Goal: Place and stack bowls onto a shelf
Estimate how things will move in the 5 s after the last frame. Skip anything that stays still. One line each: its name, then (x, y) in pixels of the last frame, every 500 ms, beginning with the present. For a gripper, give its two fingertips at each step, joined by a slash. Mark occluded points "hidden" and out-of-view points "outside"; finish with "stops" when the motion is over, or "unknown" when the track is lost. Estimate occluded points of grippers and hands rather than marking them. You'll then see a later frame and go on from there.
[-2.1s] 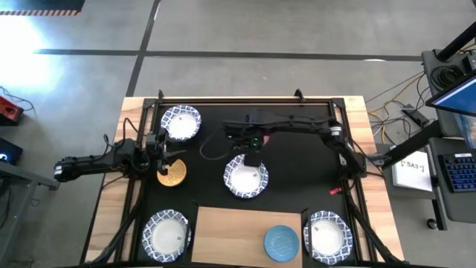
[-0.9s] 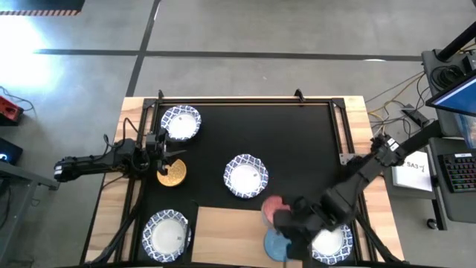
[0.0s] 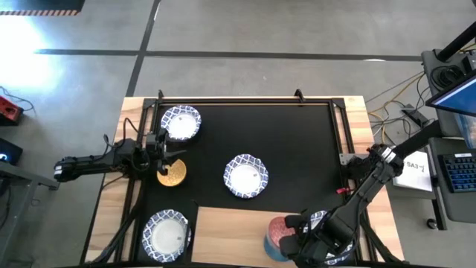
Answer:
left gripper: (187, 150)/(176, 165) (187, 150)/(176, 165) (187, 150)/(176, 165) (187, 150)/(176, 165) (187, 150)/(176, 165) (186, 150)/(175, 165) (185, 147)/(174, 163) (185, 147)/(174, 163) (184, 156)/(172, 169) (179, 167)/(166, 178) (176, 175)/(163, 183)
right gripper: (296, 242)/(299, 245) (297, 244)/(300, 247) (296, 247)/(299, 250) (292, 247)/(302, 253) (289, 246)/(303, 253) (288, 244)/(303, 252) (286, 240)/(301, 249) (283, 233)/(298, 244) (283, 228)/(298, 240) stops

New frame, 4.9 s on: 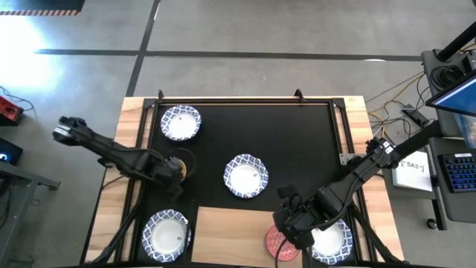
yellow and blue bowl: (171, 172) (173, 172) (177, 171) (195, 163) (214, 162) (227, 182) (237, 193) (240, 201) (239, 207) (236, 212) (235, 214)
left gripper: (177, 174)/(162, 183) (173, 177)/(165, 183) (173, 177)/(170, 180) (187, 172)/(185, 175) (206, 172)/(204, 175) (213, 191)/(210, 194) (223, 200)/(221, 203) (226, 206)/(223, 209) (223, 211)/(221, 214) (221, 215)/(219, 217) (220, 216)/(218, 219)
right gripper: (283, 226)/(298, 237) (283, 226)/(298, 237) (281, 224)/(297, 236) (274, 209)/(288, 223) (271, 184)/(281, 201) (269, 168)/(275, 188) (262, 176)/(272, 193) (257, 182)/(269, 198) (252, 188)/(266, 202) (252, 190)/(267, 203) (249, 194)/(264, 207)

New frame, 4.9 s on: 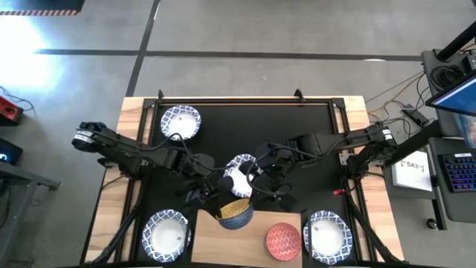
yellow and blue bowl: (235, 214) (235, 214) (238, 212) (240, 209) (242, 206) (247, 208) (247, 207) (246, 203) (248, 189) (258, 201) (267, 213)
left gripper: (220, 216)/(218, 219) (220, 216)/(218, 219) (223, 213)/(221, 216) (227, 211)/(224, 214) (230, 208)/(227, 211) (235, 207)/(226, 214) (237, 205)/(223, 212) (238, 200)/(218, 209) (229, 183)/(209, 199) (233, 186)/(216, 202) (236, 190)/(223, 205)
right gripper: (249, 193)/(264, 206) (248, 197)/(263, 209) (249, 200)/(262, 212) (251, 203)/(260, 216) (252, 206)/(258, 219) (259, 210)/(262, 217) (259, 210)/(263, 215) (259, 207)/(263, 211) (260, 194)/(263, 198) (269, 207)/(272, 211) (279, 220)/(282, 223)

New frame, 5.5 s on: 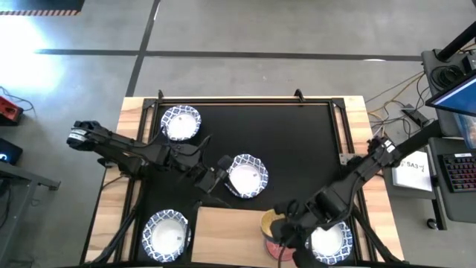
yellow and blue bowl: (277, 226) (281, 232) (282, 235) stops
left gripper: (239, 193)/(231, 208) (239, 193)/(231, 208) (239, 193)/(231, 208) (239, 193)/(231, 208) (237, 193)/(226, 206) (219, 183)/(206, 201) (205, 164)/(191, 179) (194, 143)/(179, 154) (184, 131)/(171, 140) (179, 134)/(174, 138) (181, 134)/(178, 136)
right gripper: (289, 233)/(292, 236) (293, 239)/(297, 242) (295, 243)/(299, 246) (295, 245)/(299, 248) (294, 243)/(306, 250) (297, 235)/(313, 244) (294, 227)/(310, 237) (289, 220)/(305, 230) (286, 215)/(303, 226) stops

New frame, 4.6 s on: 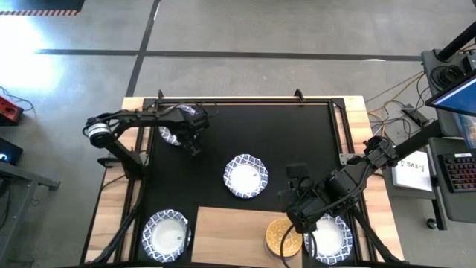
white bowl with blue patterned rim: (178, 126) (185, 127) (202, 120) (229, 164) (234, 205) (230, 233) stops
left gripper: (178, 135)/(175, 137) (181, 134)/(178, 136) (193, 130)/(190, 132) (216, 174)/(213, 176) (219, 215)/(216, 218) (214, 242)/(211, 244) (213, 243)/(210, 246) (210, 239)/(203, 243) (191, 229)/(179, 236) (173, 220)/(155, 228) (164, 219)/(146, 227)

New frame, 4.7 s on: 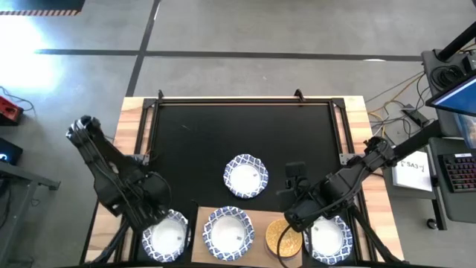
white bowl with blue patterned rim: (167, 235) (167, 235) (167, 235) (167, 234) (167, 232) (172, 206) (179, 185) (191, 182) (206, 187) (218, 209) (225, 229)
left gripper: (165, 216)/(146, 225) (164, 221)/(146, 228) (163, 226)/(147, 231) (157, 226)/(152, 229) (155, 224)/(152, 227) (157, 203)/(153, 206) (161, 187)/(158, 190) (173, 185)/(169, 188) (188, 189)/(184, 191) (201, 209)/(198, 212) (209, 229)/(205, 231)

